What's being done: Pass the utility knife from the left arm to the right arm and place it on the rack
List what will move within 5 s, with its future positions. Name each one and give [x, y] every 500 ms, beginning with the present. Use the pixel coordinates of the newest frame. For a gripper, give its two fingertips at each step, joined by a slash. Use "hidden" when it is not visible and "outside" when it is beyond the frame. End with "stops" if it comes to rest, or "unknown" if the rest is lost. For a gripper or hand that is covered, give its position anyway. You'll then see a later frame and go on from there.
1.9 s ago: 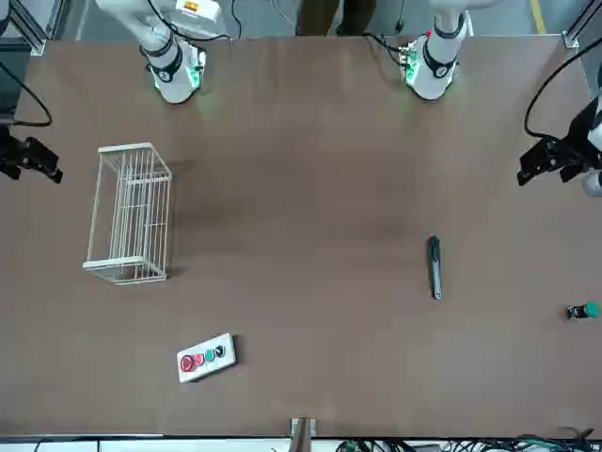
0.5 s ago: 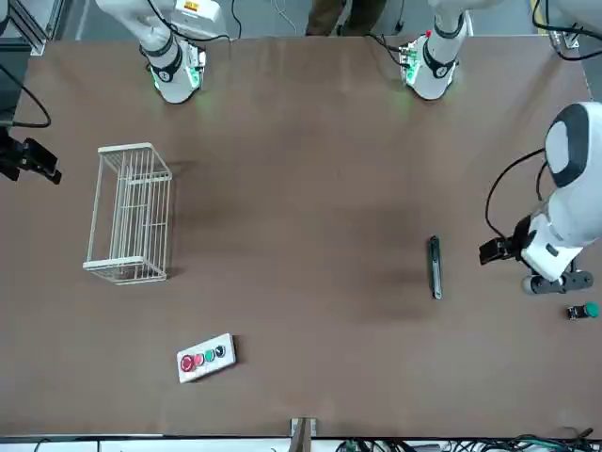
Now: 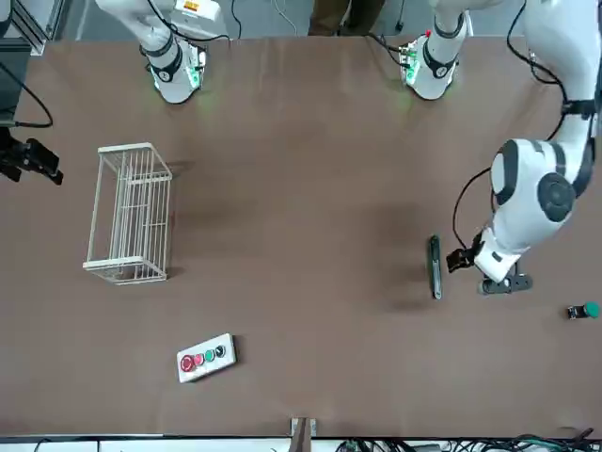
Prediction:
green and silver utility knife: [435, 267] [435, 267] [435, 267] [435, 267] [436, 267] [436, 267] [437, 268] [439, 271] [423, 269] [372, 243] [327, 208]
left gripper: [59, 185]/[63, 176] [58, 185]/[62, 177] [56, 186]/[60, 177] [54, 186]/[58, 177] [54, 186]/[57, 177] [56, 186]/[59, 177] [64, 183]/[67, 175] [70, 180]/[73, 170] [86, 174]/[88, 165] [106, 188]/[94, 181] [163, 192]/[145, 189]
right gripper: [448, 263]/[451, 271] [438, 266]/[443, 274] [430, 270]/[439, 275] [427, 273]/[440, 276] [426, 275]/[440, 276] [429, 275]/[439, 276] [431, 276]/[441, 276] [433, 280]/[443, 280] [422, 284]/[433, 284] [376, 257]/[385, 255] [332, 223]/[341, 218]

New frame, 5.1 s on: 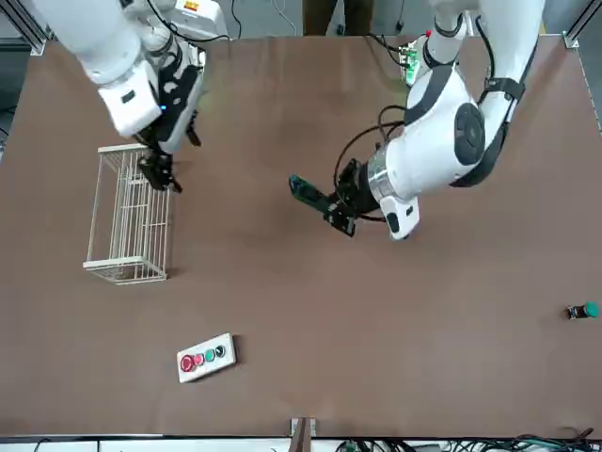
green and silver utility knife: [320, 201] [297, 177] [294, 174] [291, 170] [290, 169] [290, 169] [290, 168] [290, 168] [291, 169] [279, 174] [211, 195]
left gripper: [180, 191]/[161, 188] [234, 179]/[214, 179] [262, 182]/[242, 181] [274, 184]/[255, 183] [281, 186]/[262, 184] [283, 186]/[264, 185] [284, 178]/[270, 180] [284, 175]/[272, 179] [284, 175]/[272, 180] [273, 178]/[261, 182] [212, 190]/[203, 196]
right gripper: [325, 216]/[334, 210] [304, 193]/[312, 186] [301, 190]/[309, 183] [297, 185]/[305, 179] [295, 184]/[304, 177] [295, 184]/[304, 177] [295, 183]/[304, 176] [296, 183]/[304, 175] [297, 189]/[306, 167] [313, 208]/[320, 160] [382, 245]/[386, 206]

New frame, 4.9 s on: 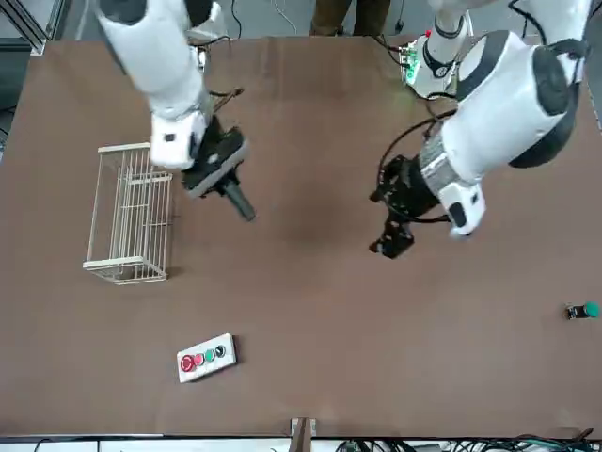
green and silver utility knife: [232, 192] [124, 209] [107, 203] [114, 209] [119, 214] [121, 215] [126, 214] stops
left gripper: [233, 187]/[224, 193] [129, 201]/[118, 207] [114, 200]/[105, 205] [120, 206]/[111, 210] [127, 210]/[118, 214] [129, 210]/[119, 214] [134, 207]/[125, 210] [139, 207]/[128, 210] [143, 204]/[126, 210] [140, 196]/[117, 205] [98, 182]/[65, 188]
right gripper: [371, 249]/[372, 198] [428, 233]/[442, 238] [454, 231]/[464, 236] [469, 208]/[472, 218] [468, 183]/[470, 192] [492, 166]/[495, 175] [492, 164]/[495, 174] [494, 164]/[497, 174] stops

